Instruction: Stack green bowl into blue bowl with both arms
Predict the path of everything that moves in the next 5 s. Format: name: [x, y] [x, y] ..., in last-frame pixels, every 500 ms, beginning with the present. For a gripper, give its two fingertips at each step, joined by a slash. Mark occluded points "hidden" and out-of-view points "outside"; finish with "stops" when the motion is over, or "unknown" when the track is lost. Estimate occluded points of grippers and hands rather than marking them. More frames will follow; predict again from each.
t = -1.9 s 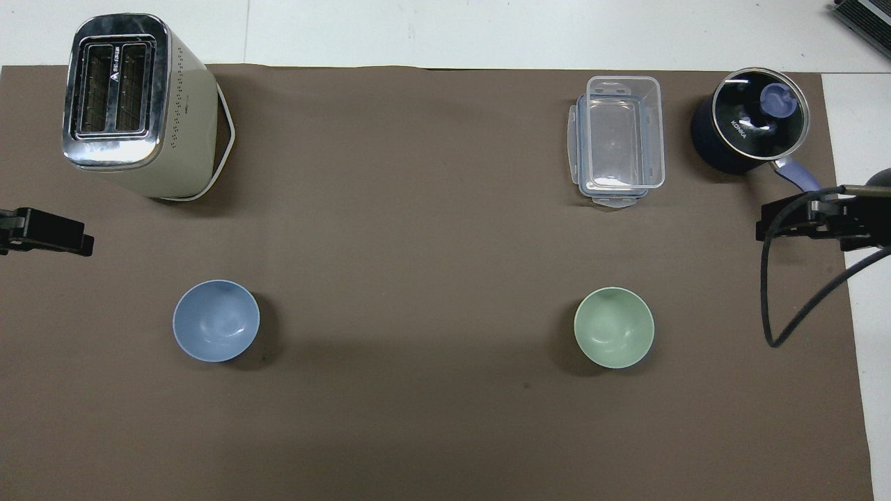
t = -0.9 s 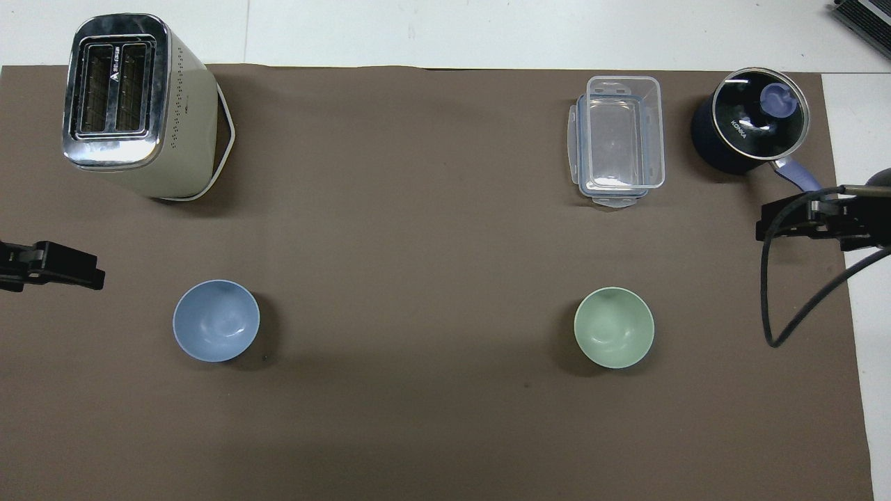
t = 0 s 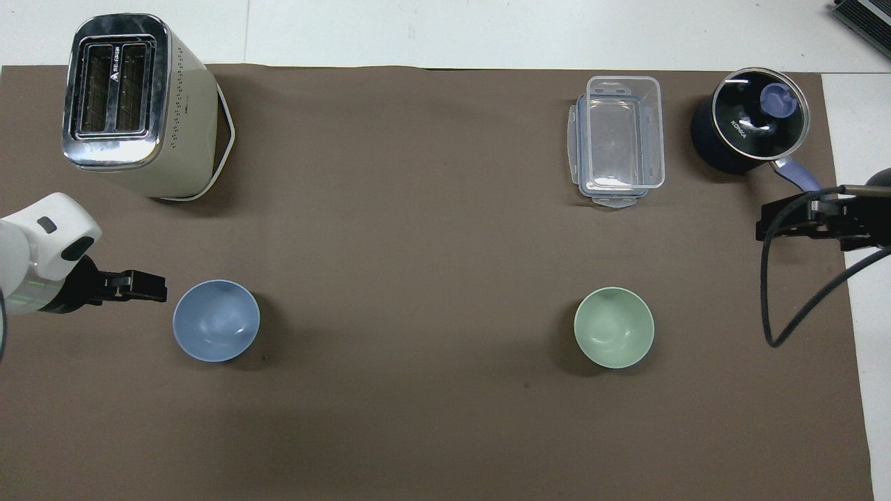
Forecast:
blue bowl: [216, 320] [217, 320] [217, 318] [210, 307] [236, 301] [293, 302] [392, 328] [449, 349] [458, 355] stops
robot's left gripper: [163, 295]/[103, 299] [196, 310]/[142, 313] [200, 319]/[172, 322] [179, 312]/[177, 312] [166, 299]/[163, 299] [259, 311]/[256, 312] [364, 335]/[361, 335] [422, 358]/[420, 358] [432, 334]/[394, 342] [380, 287]/[325, 298] [259, 244]/[200, 249]
robot's right gripper: [840, 241]/[760, 232] [840, 241]/[760, 232] [840, 241]/[760, 232] [840, 241]/[760, 232] [840, 241]/[760, 233] [840, 241]/[760, 233] [840, 241]/[760, 233] [840, 242]/[760, 233] [835, 247]/[756, 238] [778, 278]/[710, 272] [720, 308]/[663, 302]

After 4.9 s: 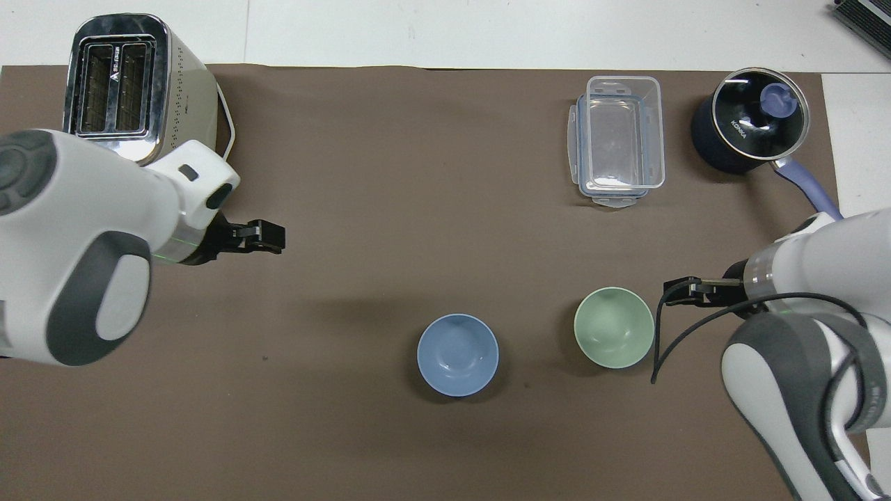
green bowl: [614, 327] [614, 327] [614, 327] [614, 327] [610, 323] [576, 320] [505, 335] [468, 349] [466, 351] [459, 352] [459, 354]
robot's left gripper: [278, 247]/[219, 254] [168, 233]/[103, 234] [95, 228]/[21, 225] [89, 229]/[14, 225] stops
robot's right gripper: [729, 305]/[670, 300] [692, 322]/[640, 318] [672, 332]/[625, 329] [662, 333]/[629, 331] [646, 327]/[644, 327] [620, 323]/[618, 323] [547, 339]/[545, 339] [508, 355]/[506, 355] [508, 354]/[506, 354] [502, 356]/[500, 356] [502, 357]/[499, 357]

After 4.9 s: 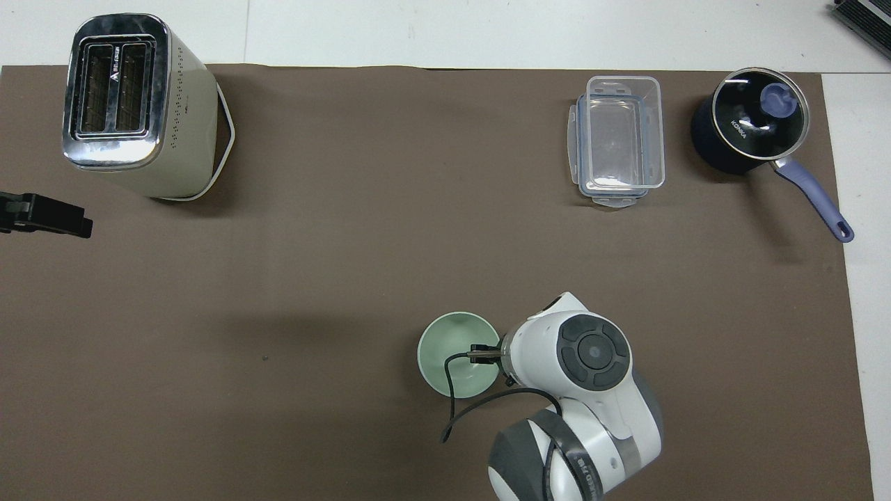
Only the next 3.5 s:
robot's right gripper: [501, 357]/[499, 357] [512, 355]/[486, 354] [563, 327]/[508, 320] [717, 260]/[656, 247] [832, 229]/[755, 212] [858, 221]/[778, 205] [853, 228]/[772, 218] [850, 235]/[770, 225]

